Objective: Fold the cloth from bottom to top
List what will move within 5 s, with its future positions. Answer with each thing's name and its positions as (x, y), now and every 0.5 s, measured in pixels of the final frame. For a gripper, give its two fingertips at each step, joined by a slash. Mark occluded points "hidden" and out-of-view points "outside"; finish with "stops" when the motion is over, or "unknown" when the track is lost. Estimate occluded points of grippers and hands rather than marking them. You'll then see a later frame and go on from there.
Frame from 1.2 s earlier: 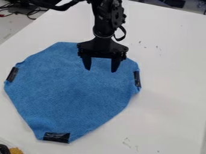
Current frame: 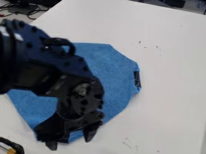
blue cloth: (71, 89) (71, 88) (71, 87) (72, 84) (73, 81) (75, 78) (76, 73) (78, 69) (79, 67) stops
black robot gripper: (54, 150)/(88, 142) (52, 143)/(81, 135) (56, 132)/(82, 125) (62, 124)/(82, 118) (69, 121)/(79, 118) (73, 111)/(79, 109) (72, 90)/(79, 87) (72, 69)/(80, 66) (69, 59)/(83, 55) (65, 50)/(87, 47) (71, 53)/(97, 52)

